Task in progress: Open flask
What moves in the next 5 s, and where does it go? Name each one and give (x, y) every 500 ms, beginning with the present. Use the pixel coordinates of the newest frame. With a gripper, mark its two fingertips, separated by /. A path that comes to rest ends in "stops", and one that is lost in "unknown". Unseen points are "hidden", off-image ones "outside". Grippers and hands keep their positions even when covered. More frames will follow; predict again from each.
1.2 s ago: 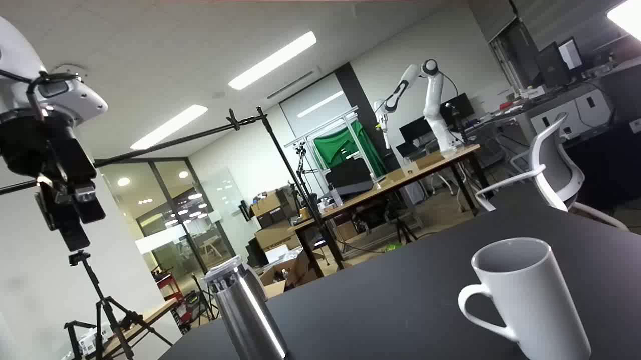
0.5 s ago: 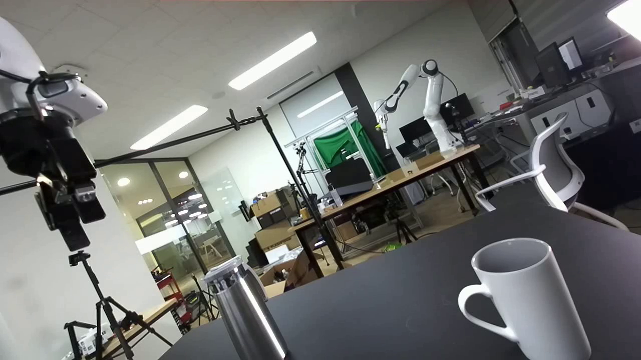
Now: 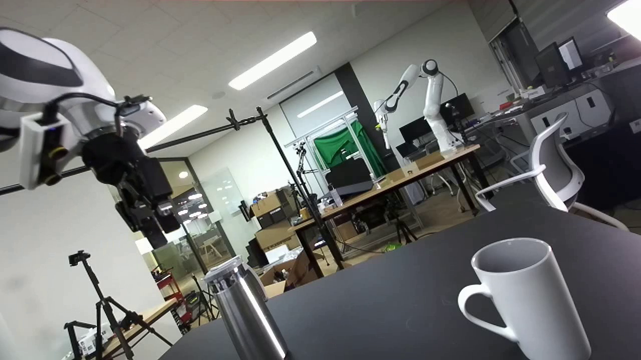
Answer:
gripper: (173, 230)/(160, 245) (217, 246)/(214, 248) (205, 247)/(205, 247) (206, 247)/(206, 247) (215, 253)/(215, 253) (217, 263)/(217, 263) (206, 271)/(206, 271) (206, 272)/(206, 272) (210, 271)/(209, 271) stops

